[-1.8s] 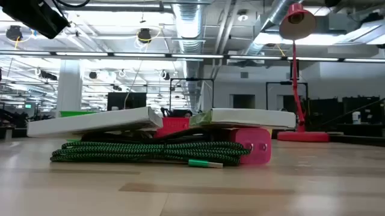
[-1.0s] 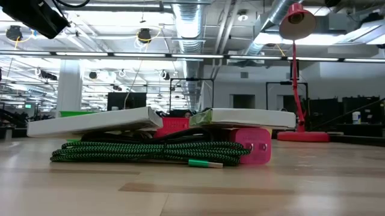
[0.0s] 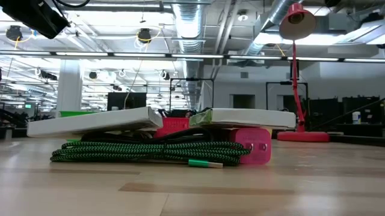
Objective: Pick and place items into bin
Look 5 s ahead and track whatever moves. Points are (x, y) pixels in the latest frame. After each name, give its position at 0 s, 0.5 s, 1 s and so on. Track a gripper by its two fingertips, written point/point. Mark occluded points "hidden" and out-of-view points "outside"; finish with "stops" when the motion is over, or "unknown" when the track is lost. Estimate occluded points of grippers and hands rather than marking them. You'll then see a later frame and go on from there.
robot's right gripper: outside outside outside outside outside outside outside (239, 4)/(239, 4) (251, 50)/(251, 50) (281, 66)/(281, 67) (307, 84)/(314, 98)

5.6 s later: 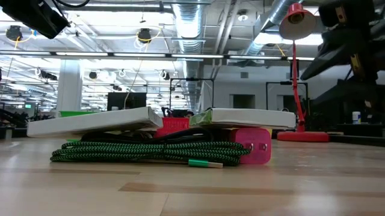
white box with green side: (242, 118) (242, 118) (242, 118) (242, 118) (242, 118) (242, 118) (242, 118) (242, 118) (242, 118) (236, 118) (227, 115)
pink wall charger: (250, 146) (250, 146) (250, 146) (250, 146) (250, 146) (250, 146) (250, 146) (250, 146) (250, 146) (244, 146) (240, 145)
robot's right gripper: (304, 81)/(314, 104) (292, 107)/(304, 134) (280, 99)/(291, 132) (275, 99)/(286, 132) (273, 99)/(285, 133) (261, 95)/(274, 129) (261, 100)/(274, 133) (257, 98)/(271, 132) (258, 100)/(272, 133) (245, 105)/(261, 141) (238, 107)/(250, 135)

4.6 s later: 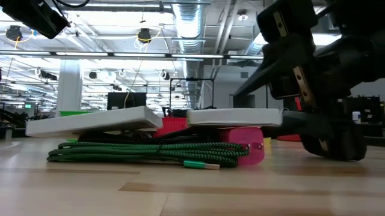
white box with green side: (235, 118) (226, 115) (225, 117) (226, 108) (221, 92) (199, 86) (178, 79) (173, 87) (178, 93) stops
robot's right gripper: (238, 103)/(254, 141) (240, 110)/(249, 132) (243, 119)/(244, 122) (242, 111)/(244, 114) (244, 71)/(244, 73) (215, 55)/(215, 56) (182, 69)/(182, 70) (180, 89)/(180, 90) (184, 95)/(184, 96) stops

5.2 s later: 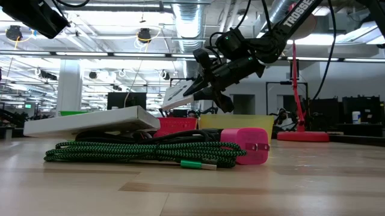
white box with green side: (179, 95) (175, 104) hidden hidden hidden hidden hidden hidden hidden hidden hidden
robot's right gripper: (184, 95)/(185, 98) (183, 94)/(186, 98) (182, 92)/(187, 101) (181, 80)/(185, 88) (205, 48)/(206, 57) (217, 43)/(218, 54) (215, 55)/(213, 58) (198, 72)/(192, 63) (191, 72)/(186, 63) (196, 55)/(194, 48) (193, 72)/(191, 61)

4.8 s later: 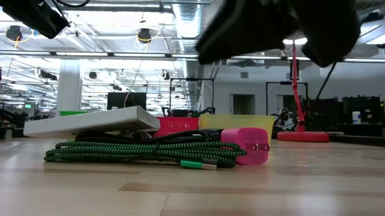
robot's right gripper: (198, 61)/(196, 52) (185, 77)/(184, 65) (168, 103)/(169, 88) (159, 104)/(160, 88) (159, 109)/(160, 93) (153, 115)/(155, 96) (145, 120)/(146, 100) (141, 122)/(141, 102) (135, 123)/(135, 104) (133, 133)/(133, 116) (131, 132)/(131, 117)

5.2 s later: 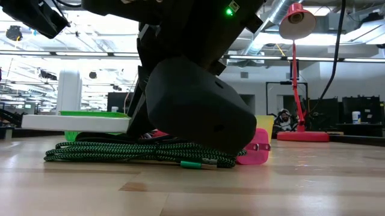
robot's left gripper: (55, 35)/(55, 35) (55, 35)/(55, 35) (59, 37)/(59, 37) (63, 40)/(63, 40) (62, 77)/(62, 77) (55, 93)/(55, 93) outside outside outside outside outside

